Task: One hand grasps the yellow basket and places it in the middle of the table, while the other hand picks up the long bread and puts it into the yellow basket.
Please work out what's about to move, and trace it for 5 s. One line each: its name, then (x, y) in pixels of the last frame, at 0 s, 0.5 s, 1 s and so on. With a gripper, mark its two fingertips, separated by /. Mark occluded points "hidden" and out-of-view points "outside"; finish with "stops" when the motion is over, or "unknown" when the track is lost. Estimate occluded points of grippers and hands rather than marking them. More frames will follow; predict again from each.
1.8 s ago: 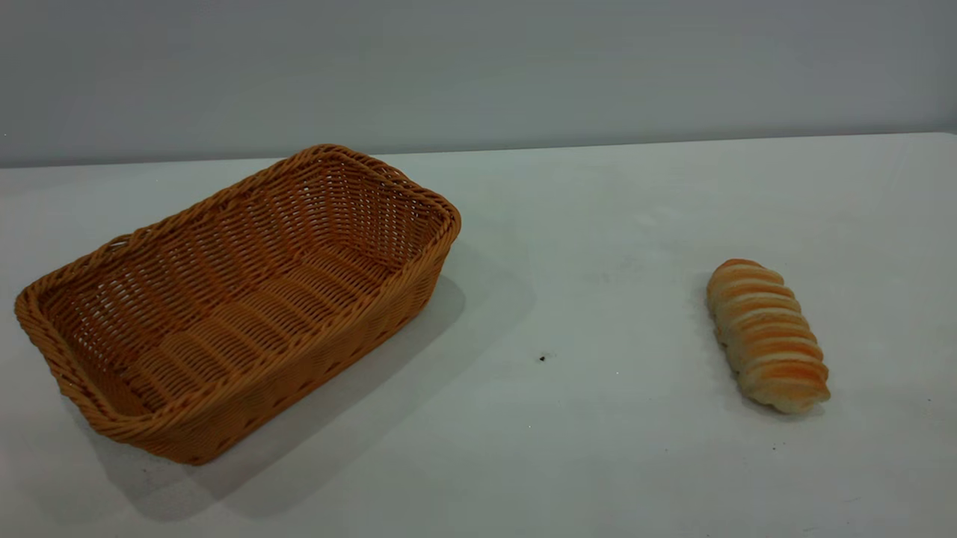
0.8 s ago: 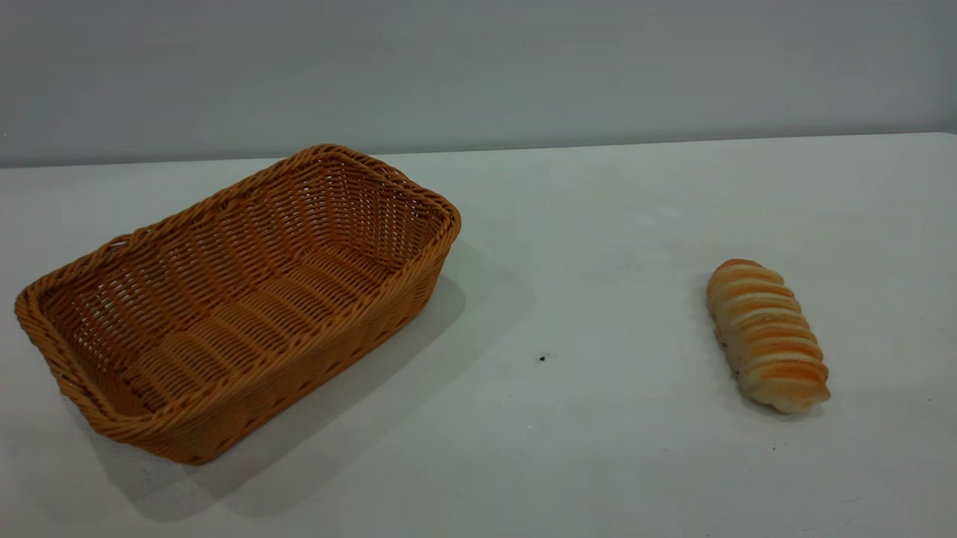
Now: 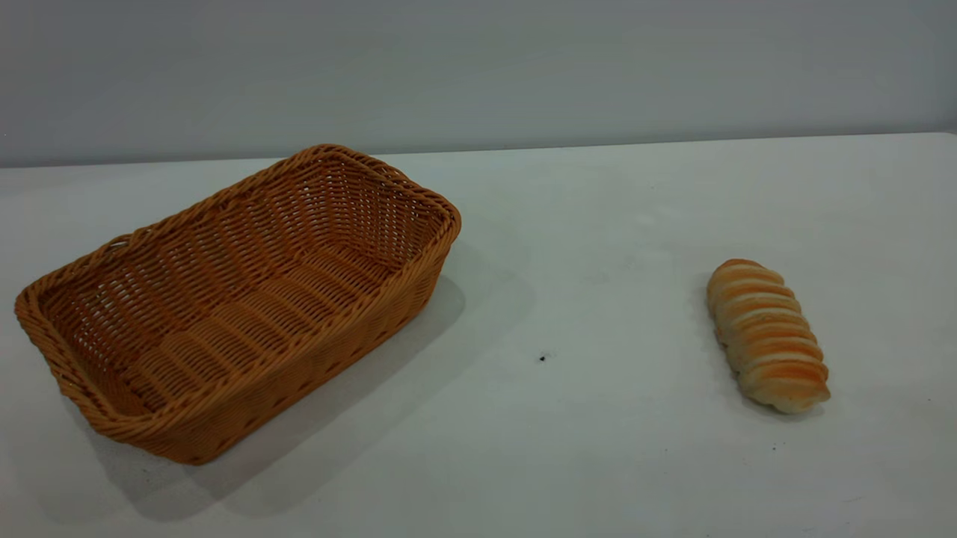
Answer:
yellow-brown wicker basket: (242, 303) (242, 303) (242, 303) (242, 303) (242, 303) (242, 303) (242, 303) (242, 303) (259, 298) (282, 290) (335, 264)
robot's left gripper: outside outside outside outside outside outside outside/(7, 305) (19, 363)/(91, 347) (43, 372)/(112, 358) (97, 386)/(146, 374) (147, 307)/(164, 303)

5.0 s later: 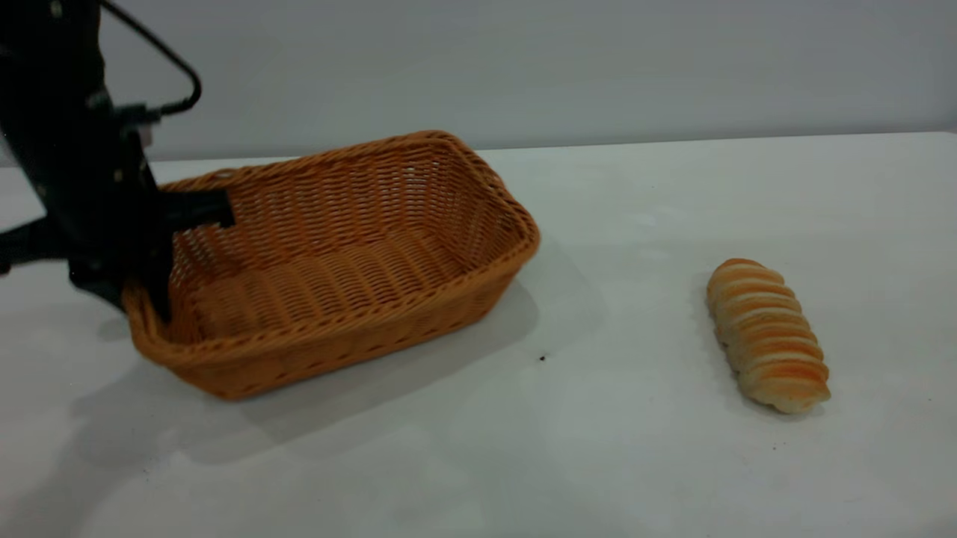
yellow-brown wicker basket: (329, 263) (404, 275) (435, 307) (436, 328) (423, 329) stops
long ridged bread: (767, 335) (767, 335) (767, 335) (767, 335) (767, 335) (767, 335) (767, 335) (767, 335) (766, 338) (767, 339) (774, 253)
robot's left gripper: (143, 315)/(161, 311) (225, 276)/(238, 274) (259, 313)/(271, 311) (235, 327)/(284, 321) (172, 263)/(236, 271) (131, 147)/(195, 154) outside/(113, 2) outside outside outside outside
robot's right gripper: outside outside outside outside (908, 137)/outside (788, 212)/(857, 203) (754, 254)/(814, 242) (749, 306)/(805, 292) (750, 330)/(806, 320) (756, 347)/(788, 342) (786, 307)/(793, 305)

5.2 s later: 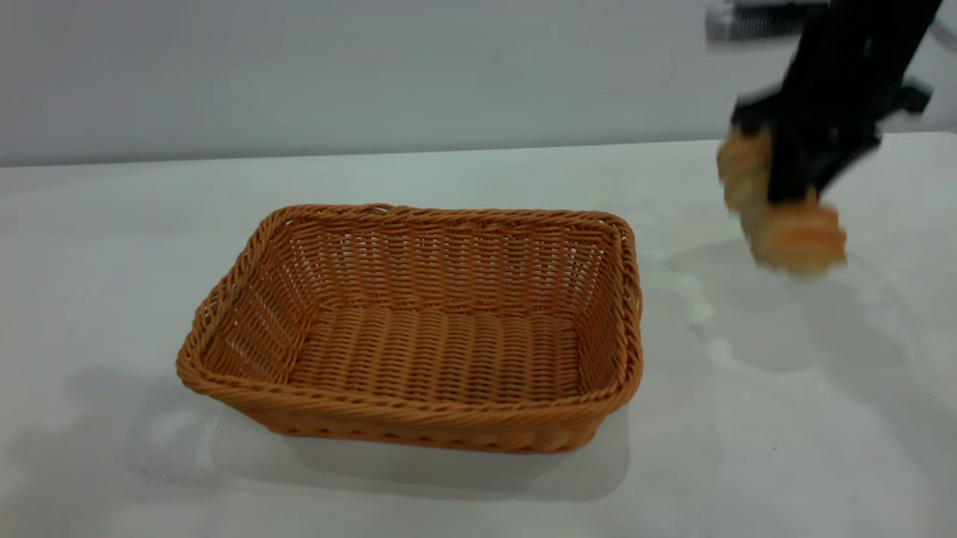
long ridged bread: (779, 199) (624, 171) (505, 262) (520, 340) (511, 348) stops
robot's right gripper: (785, 204)/(792, 202) (591, 171)/(598, 169) (512, 260)/(518, 258) (496, 297)/(536, 275) (492, 241)/(538, 216) (534, 79)/(585, 57) outside outside outside outside outside

